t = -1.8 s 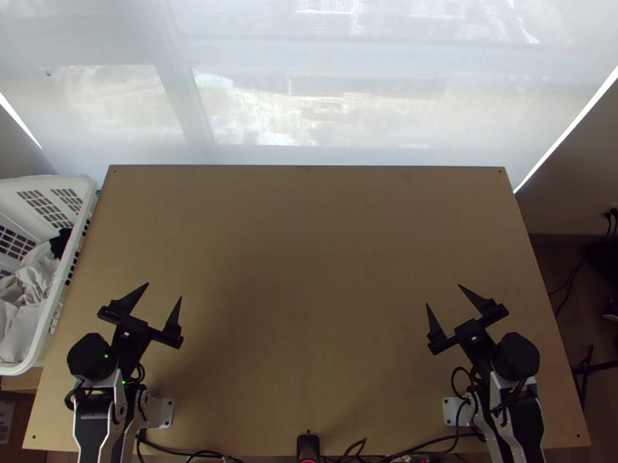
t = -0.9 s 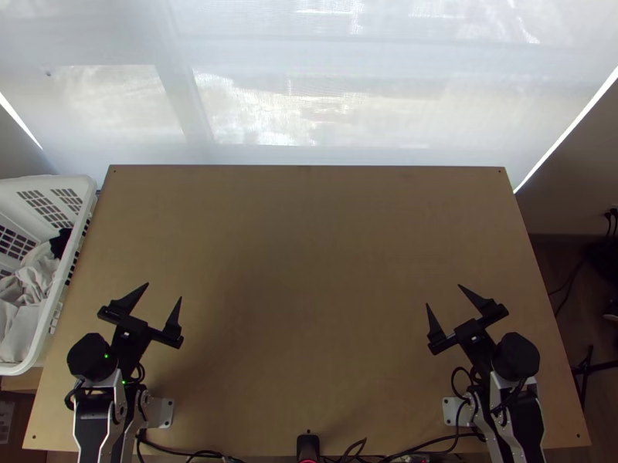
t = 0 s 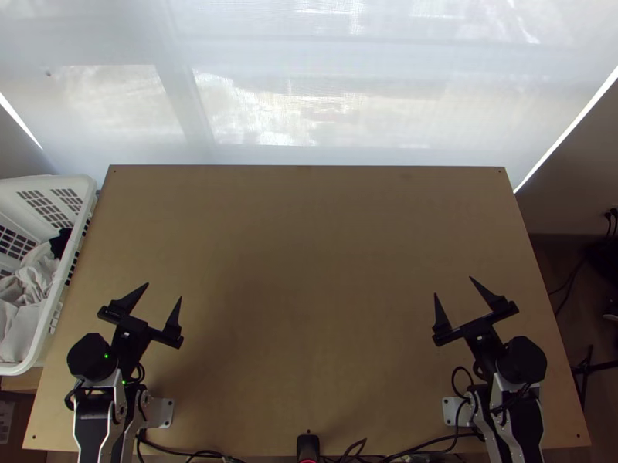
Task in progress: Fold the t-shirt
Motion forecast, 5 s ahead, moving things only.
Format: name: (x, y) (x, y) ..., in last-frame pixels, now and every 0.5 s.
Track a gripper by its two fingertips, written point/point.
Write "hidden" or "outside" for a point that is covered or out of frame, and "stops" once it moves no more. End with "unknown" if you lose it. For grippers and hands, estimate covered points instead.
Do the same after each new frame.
robot's left gripper: (155, 287)/(188, 303) (155, 287)/(188, 303) (155, 287)/(188, 303) (157, 287)/(190, 303) (149, 283)/(184, 295) (95, 257)/(136, 256) outside/(11, 204) outside outside outside outside
robot's right gripper: (432, 294)/(469, 275) (450, 284)/(491, 268) (466, 254)/(509, 239) (470, 249)/(513, 243) (483, 251)/(527, 248) (479, 255)/(522, 252) (475, 254)/(518, 250) (471, 259)/(514, 253) (471, 263)/(513, 257) (475, 266)/(518, 260) (478, 269)/(521, 262)

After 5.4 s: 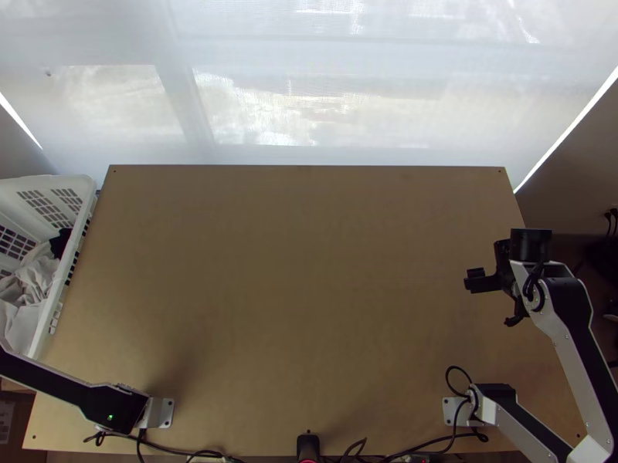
white t-shirt: (21, 307) (21, 307) (21, 307) (21, 307) (22, 304) (24, 282) (27, 255) (59, 246) (134, 264) (208, 282) (260, 296)
robot's left gripper: outside outside outside outside/(8, 307) outside outside outside outside (124, 118)/(124, 118) (306, 201)/(306, 201) (342, 231)/(362, 267)
robot's right gripper: (478, 271)/(521, 264) (479, 271)/(521, 264) (482, 275)/(525, 268) (487, 279)/(530, 273) (488, 283)/(531, 277) (487, 277)/(531, 272) (485, 269)/(530, 263) (480, 279)/(526, 271) (483, 289)/(529, 280) (489, 289)/(537, 282) (493, 294)/(542, 288)

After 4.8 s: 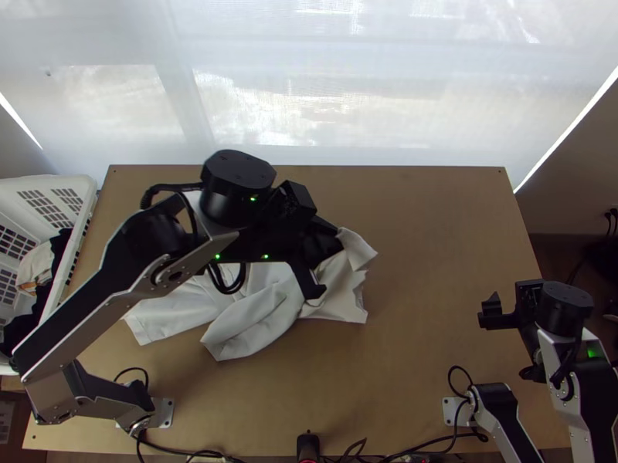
white t-shirt: (253, 293) (270, 299) (270, 299) (270, 299) (270, 299) (271, 298) (281, 291) (307, 283) (324, 279) stops
robot's left gripper: (349, 238)/(356, 252) (278, 193)/(306, 222) (194, 228)/(223, 243) (194, 255)/(221, 268) (216, 256)/(240, 269) (238, 254)/(241, 255) (281, 229)/(281, 229) (356, 222)/(356, 222) (388, 241)/(402, 263) (328, 217)/(350, 242) (239, 200)/(267, 219)
robot's right gripper: (493, 292)/(541, 285) (493, 293)/(541, 287) (484, 278)/(531, 270) (474, 263)/(520, 253) (475, 267)/(521, 255) (476, 268)/(522, 256) (474, 261)/(519, 248) (471, 252)/(517, 239) (471, 251)/(518, 239) (454, 249)/(498, 234) (399, 258)/(430, 238)

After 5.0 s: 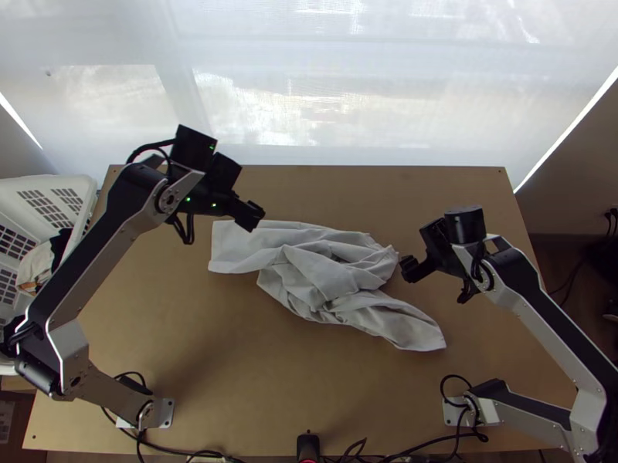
white t-shirt: (326, 277) (326, 277) (326, 277) (326, 276) (337, 264) (358, 245) (353, 243) (350, 241) (352, 241) (354, 241) (353, 222)
robot's left gripper: (239, 200)/(267, 219) (201, 221)/(231, 237) (195, 228)/(225, 245) (195, 229)/(225, 246) (199, 224)/(228, 242) (203, 220)/(233, 237) (224, 204)/(254, 224) (240, 181)/(271, 203) (272, 212)/(297, 237) (296, 236)/(303, 245) (272, 216)/(272, 216)
robot's right gripper: (399, 258)/(430, 238) (377, 257)/(404, 242) (373, 251)/(392, 242) (381, 240)/(382, 239) (383, 199)/(385, 198) (428, 125)/(430, 123) (420, 101)/(422, 99) (361, 124)/(363, 122) (354, 125)/(356, 122) (348, 126)/(350, 123) (373, 100)/(375, 98)

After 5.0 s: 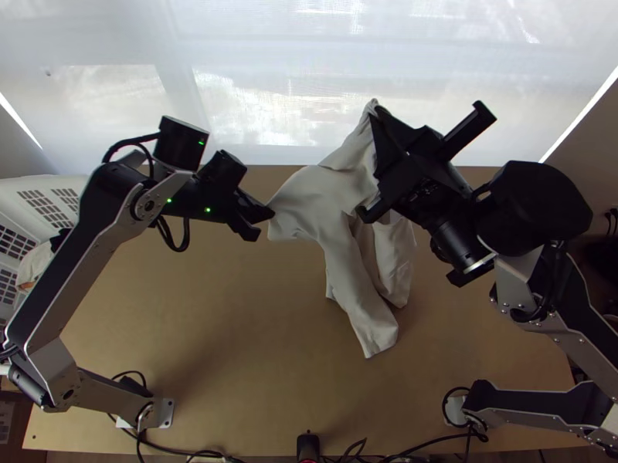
white t-shirt: (353, 222) (328, 178) (275, 178) (208, 178) (170, 187) (190, 192) (282, 223) (315, 247) (317, 257) stops
robot's left gripper: (272, 216)/(272, 216) (195, 137)/(195, 137) (106, 91)/(106, 91) outside outside outside (213, 85)/(213, 85) (301, 141)/(301, 141) (322, 172)/(336, 181) (279, 182)/(305, 200) (223, 249)/(246, 274)
robot's right gripper: (373, 100)/(375, 98) (426, 60)/(429, 58) (359, 96)/(361, 93) (318, 52)/(321, 49) (258, 80)/(260, 77) (289, 70)/(291, 67) (351, 139)/(353, 137) (402, 172)/(404, 171) (423, 217)/(424, 216) (419, 235)/(442, 216) (431, 225)/(470, 200)

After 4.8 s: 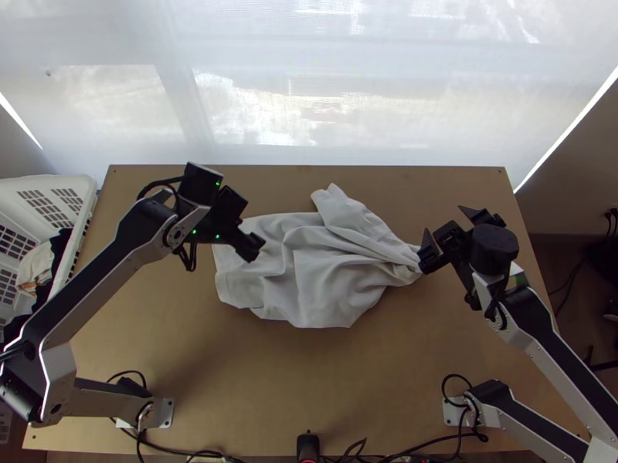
white t-shirt: (318, 261) (318, 261) (316, 252) (314, 242) (313, 232) stops
robot's left gripper: (241, 223)/(266, 246) (212, 261)/(234, 287) (226, 267)/(234, 277) (235, 211)/(235, 211) (225, 153)/(228, 154) (214, 172)/(240, 186) (204, 233)/(230, 240) (212, 240)/(237, 241) (229, 227)/(249, 227) (241, 223)/(241, 223) (224, 193)/(224, 193)
robot's right gripper: (423, 227)/(459, 202) (442, 229)/(485, 205) (448, 234)/(493, 211) (444, 237)/(488, 213) (436, 244)/(476, 219) (436, 244)/(477, 220) (438, 242)/(480, 218) (441, 246)/(482, 221) (443, 250)/(484, 225) (442, 250)/(483, 225) (396, 270)/(426, 237)

